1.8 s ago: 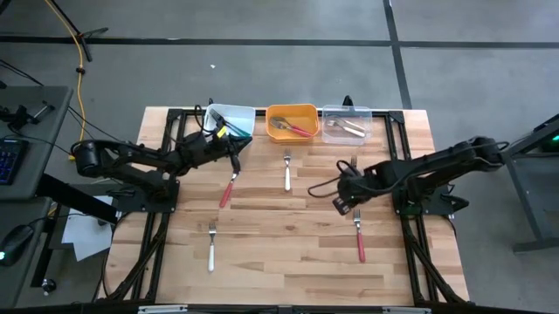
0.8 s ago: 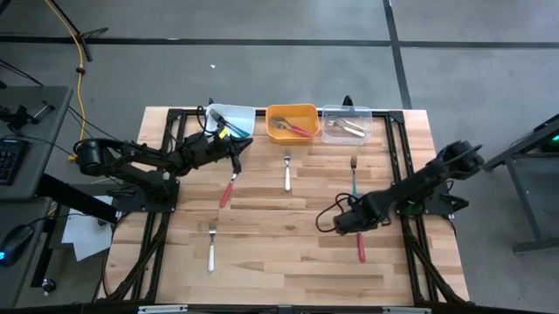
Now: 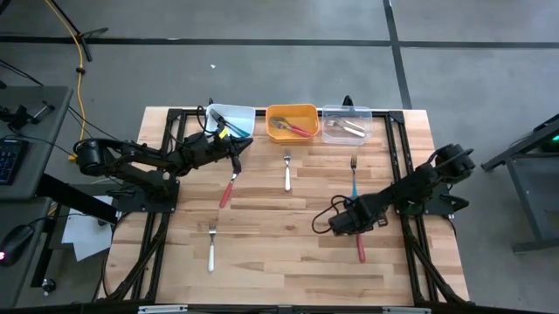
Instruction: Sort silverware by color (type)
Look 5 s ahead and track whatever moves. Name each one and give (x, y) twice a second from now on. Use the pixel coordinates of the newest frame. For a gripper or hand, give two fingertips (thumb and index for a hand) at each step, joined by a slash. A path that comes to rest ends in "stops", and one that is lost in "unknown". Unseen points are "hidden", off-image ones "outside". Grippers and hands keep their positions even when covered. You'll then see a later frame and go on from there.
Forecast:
red-handled fork: (359, 235) (359, 235) (359, 235) (358, 236) (357, 237) (320, 171) (294, 120) (291, 120) (292, 124) stops
hand on the right: outside outside outside outside outside outside (308, 305)/(310, 297) (317, 306)/(311, 292) (320, 307)/(313, 290) (311, 306)/(308, 295) outside
robot's right gripper: (355, 230)/(359, 229) (350, 226)/(360, 225) (353, 227)/(362, 225) (354, 231)/(361, 229) (352, 230)/(352, 230) (315, 168)/(316, 167) (284, 111)/(284, 110) (287, 119)/(287, 118) (288, 120)/(289, 117) (286, 116)/(287, 115) (284, 123)/(284, 123)

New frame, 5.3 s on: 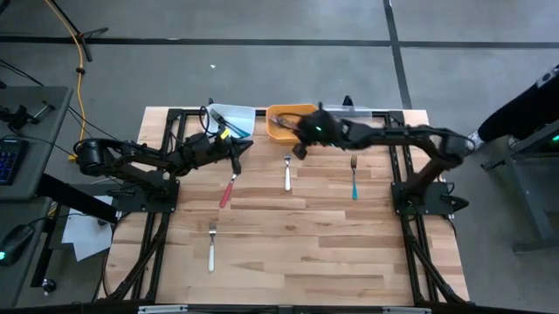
robot's left gripper: (253, 142)/(253, 142) (261, 154)/(261, 155) (275, 165)/(277, 168) (285, 163)/(288, 167) (285, 165)/(288, 170) (282, 171)/(282, 173) (284, 166)/(284, 166) (281, 167)/(282, 168) (289, 174)/(291, 178) stops
robot's right gripper: (293, 132)/(293, 132) (312, 142)/(312, 142) (316, 139)/(316, 139) stops

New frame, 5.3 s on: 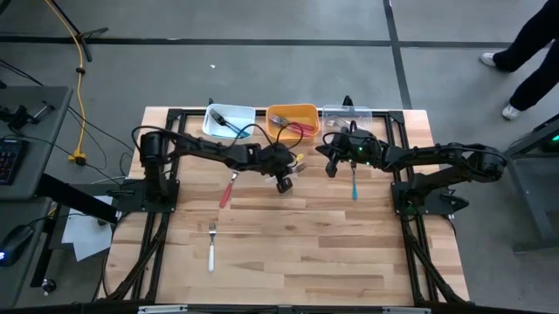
white-handled fork: (286, 174) (288, 162) (292, 155) (294, 154) (302, 171) (308, 185) (311, 194) (311, 194) (312, 194) (315, 189) (333, 156)
robot's left gripper: (291, 171)/(291, 171) (294, 158)/(294, 158) (298, 150)/(298, 150) (304, 149)/(304, 149) (307, 151)/(308, 151) (301, 160)/(301, 161) (288, 170)/(288, 170) (281, 170)/(281, 170) stops
robot's right gripper: (315, 148)/(315, 148) (315, 151)/(315, 151) (311, 148)/(314, 144) (311, 143)/(315, 139) (311, 142)/(312, 141) (313, 153)/(313, 152) (318, 190)/(321, 184) (317, 200)/(319, 193) (313, 198)/(314, 195) (316, 192)/(316, 190) (330, 160)/(331, 158)

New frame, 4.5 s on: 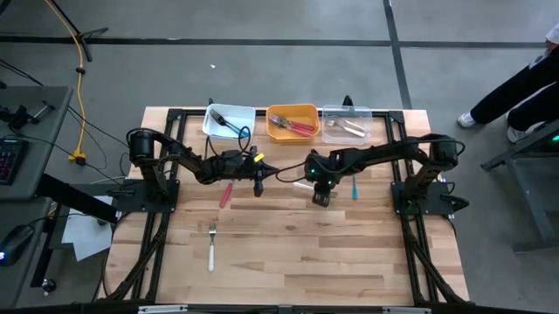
white-handled fork: (315, 189) (333, 156) (348, 122) (347, 127) (345, 130) hidden (346, 126) stops
red-handled fork: (230, 187) (230, 187) (230, 187) (230, 187) (230, 187) (230, 187) (230, 187) (230, 187) (229, 186) (238, 174) (264, 147)
robot's left gripper: (279, 171)/(279, 171) (279, 171)/(279, 171) (278, 171)/(278, 171) (279, 171)/(279, 171) (279, 171)/(279, 171) (278, 171)/(278, 171) (257, 170)/(257, 170) (228, 178)/(231, 181) (230, 177)/(234, 180) (245, 170)/(246, 171) (266, 139)/(266, 139)
robot's right gripper: (316, 192)/(316, 190) (330, 160)/(331, 158) (349, 126)/(350, 124) (348, 125)/(348, 124) (346, 121)/(348, 117) (326, 125)/(327, 125) (321, 136)/(321, 136) (321, 139)/(321, 139) (321, 139)/(321, 139) (320, 140)/(320, 140) (304, 149)/(305, 146)

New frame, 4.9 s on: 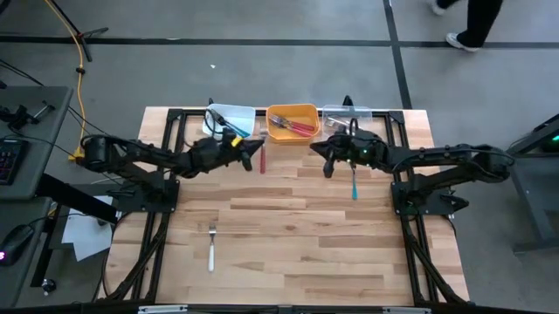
red-handled fork: (263, 148) (269, 144) (275, 139) (283, 134) (290, 129) stops
hand on the right: outside outside outside outside (320, 308)/(319, 300) (319, 304)/(320, 295) (319, 297)/(322, 287) (323, 302)/(323, 292) outside outside outside
robot's right gripper: (310, 147)/(310, 146) (283, 154)/(286, 147) (264, 155)/(265, 149) (266, 150)/(267, 149) (284, 124)/(285, 123) (295, 124)/(295, 122) (297, 126)/(298, 124) (296, 112)/(297, 108) (293, 119)/(293, 119) (333, 165)/(334, 165) (355, 172)/(361, 171)

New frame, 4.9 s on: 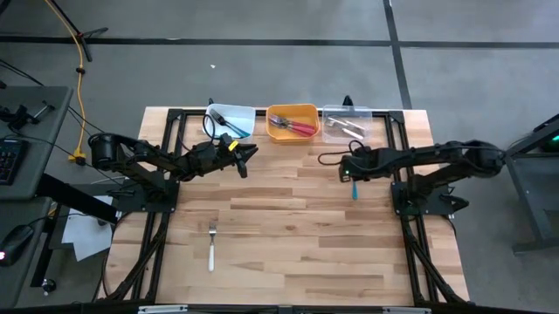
blue-handled fork: (354, 178) (354, 178) (349, 176) (324, 165) (298, 149) (297, 151) (296, 152) (280, 143) (255, 128) (230, 113) (229, 110)
robot's left gripper: (256, 146)/(258, 148) (256, 146)/(258, 148) (256, 146)/(258, 148) (261, 153)/(261, 155) (273, 156)/(273, 160) (298, 156)/(298, 163) (303, 157)/(302, 162) (302, 155)/(302, 155) (293, 129)/(293, 130) (231, 108)/(232, 108) (230, 107)/(231, 107)
robot's right gripper: (357, 173)/(361, 173) (353, 171)/(358, 171) (352, 171)/(353, 171) (321, 159)/(321, 159) (295, 144)/(295, 143) (294, 151)/(294, 151) (294, 152)/(294, 151) (294, 148)/(295, 143) (300, 143)/(303, 136) stops

